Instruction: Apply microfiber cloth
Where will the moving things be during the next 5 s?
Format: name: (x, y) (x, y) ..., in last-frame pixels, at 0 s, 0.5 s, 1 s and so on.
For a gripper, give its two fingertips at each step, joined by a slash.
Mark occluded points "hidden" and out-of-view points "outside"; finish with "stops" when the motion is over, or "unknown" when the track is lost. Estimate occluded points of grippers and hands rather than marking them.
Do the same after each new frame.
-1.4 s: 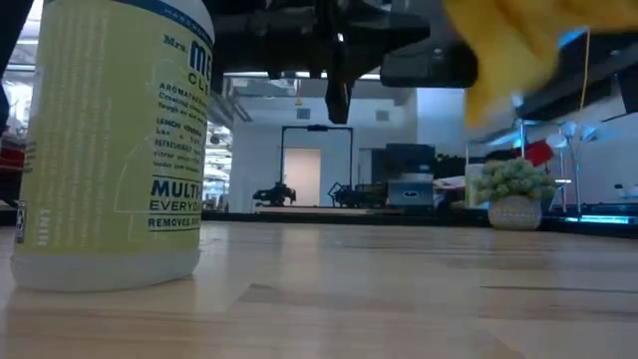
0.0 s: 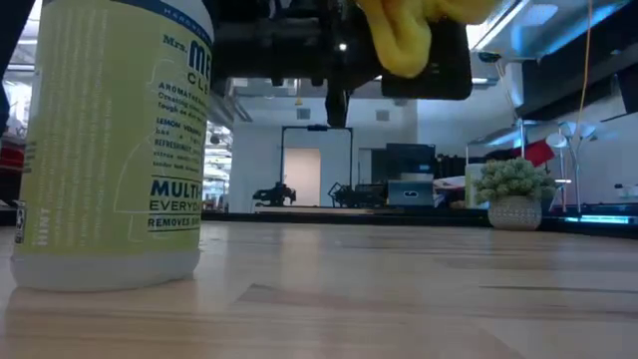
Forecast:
black smartphone: (424, 14) (426, 13) (429, 13) (432, 12) (432, 13) (433, 14) (434, 18) (451, 36) (540, 108) (540, 158) (539, 198)
yellow microfiber cloth: (421, 8) (490, 39) (559, 69) (628, 100) hidden hidden hidden hidden hidden hidden hidden
left gripper: (431, 33)/(427, 44) (431, 33)/(428, 44) (432, 33)/(429, 44) (433, 33)/(430, 44) (439, 35)/(434, 44) (441, 36)/(435, 45) (431, 36)/(428, 47) (430, 40)/(427, 53) (429, 48)/(426, 73) (428, 54)/(425, 78) (427, 60)/(424, 84)
right gripper: outside outside outside outside outside outside outside outside (561, 40)/(554, 45) (567, 120)/(554, 116) (566, 195)/(545, 182)

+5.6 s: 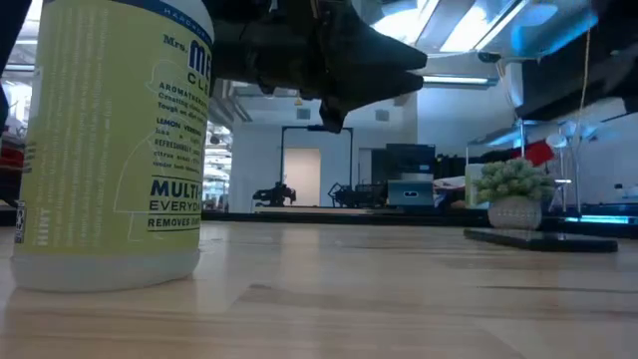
black smartphone: (538, 239) (538, 239) (538, 239) (540, 241) (540, 242) (539, 243) (541, 244) (543, 246) (542, 251) (536, 253) (522, 251)
yellow microfiber cloth: hidden hidden (568, 155) (558, 202) (549, 227) (550, 209) (557, 206) (560, 218) (548, 219) stops
left gripper: (428, 58)/(424, 82) (428, 58)/(424, 82) (428, 60)/(424, 84) (426, 69)/(421, 91) (426, 73)/(420, 95) (426, 74)/(420, 95) (426, 75)/(420, 96) (430, 81)/(424, 101) (453, 106)/(444, 123) (467, 141)/(457, 153) (470, 188)/(458, 196)
right gripper: outside outside (553, 134)/(542, 128) (537, 189)/(526, 184) (522, 218)/(512, 213) (518, 191)/(508, 186) (526, 185)/(516, 180) (535, 203)/(524, 198) (524, 205)/(513, 200) (517, 208)/(506, 203) (515, 211)/(505, 207)

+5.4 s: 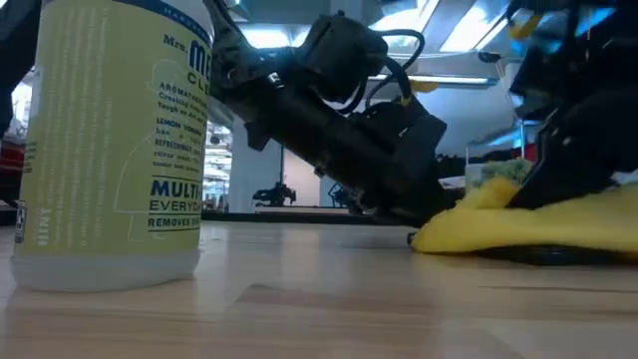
black smartphone: (510, 249) (509, 250) (511, 251) (500, 249) (502, 249) (500, 248) (492, 248) (476, 248) (474, 248) (468, 246) (467, 247)
yellow microfiber cloth: (546, 221) (585, 233) (550, 230) (551, 197) (526, 215) (523, 220) (544, 225) (590, 244) (512, 225) (596, 241) (626, 244)
left gripper: (472, 225)/(460, 229) (486, 220)/(464, 229) (480, 223)/(462, 230) (481, 222)/(462, 230) (478, 222)/(460, 230) (475, 222)/(458, 230) (472, 221)/(454, 231) (468, 218)/(449, 232) (467, 218)/(448, 232) (462, 221)/(444, 233) (466, 177)/(452, 188)
right gripper: (514, 213)/(503, 209) (597, 210)/(586, 204) (547, 219)/(536, 213) (545, 182)/(534, 177) (502, 210)/(491, 205) (489, 217)/(478, 212) (519, 213)/(508, 208) (604, 209)/(594, 202) (471, 217)/(461, 212) (602, 186)/(591, 179) outside

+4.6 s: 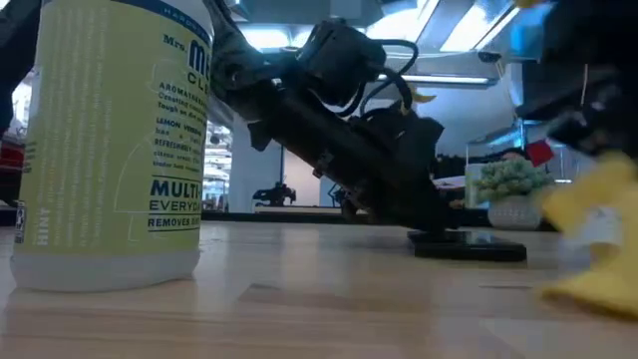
black smartphone: (467, 245) (468, 247) (491, 249) (510, 250) (505, 250) (494, 248) (487, 247) (486, 246) (493, 246) stops
yellow microfiber cloth: (618, 244) (628, 244) (631, 250) stops
left gripper: (462, 221)/(444, 233) (467, 166)/(454, 177) (456, 200)/(446, 210) (448, 229)/(441, 238) (450, 232)/(444, 239) (456, 228)/(449, 236) (452, 219)/(441, 226) (420, 233)/(412, 241) (431, 242)/(423, 249) (410, 150)/(401, 160) (346, 116)/(339, 125)
right gripper: (636, 177)/(625, 170) outside outside (589, 220)/(569, 214) (550, 251)/(530, 241) (535, 248)/(515, 240) (517, 245)/(503, 230) (491, 237)/(485, 219) (489, 203)/(481, 190) (486, 136)/(478, 129) (470, 133)/(464, 128)

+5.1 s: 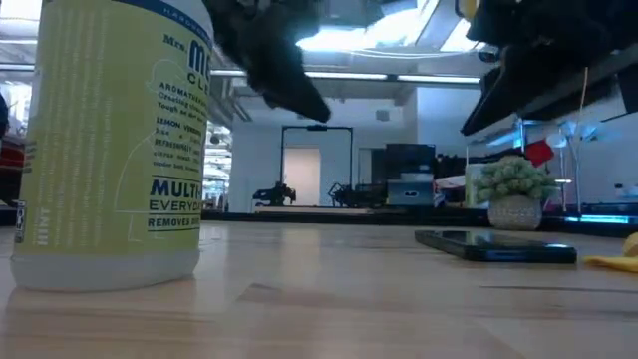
right gripper: (467, 136)/(461, 131) (491, 124)/(484, 107) (516, 113)/(508, 84) (517, 112)/(509, 82) (518, 112)/(510, 80) (519, 112)/(511, 79) (517, 111)/(510, 83) (515, 110)/(508, 87) (515, 110)/(504, 90) stops

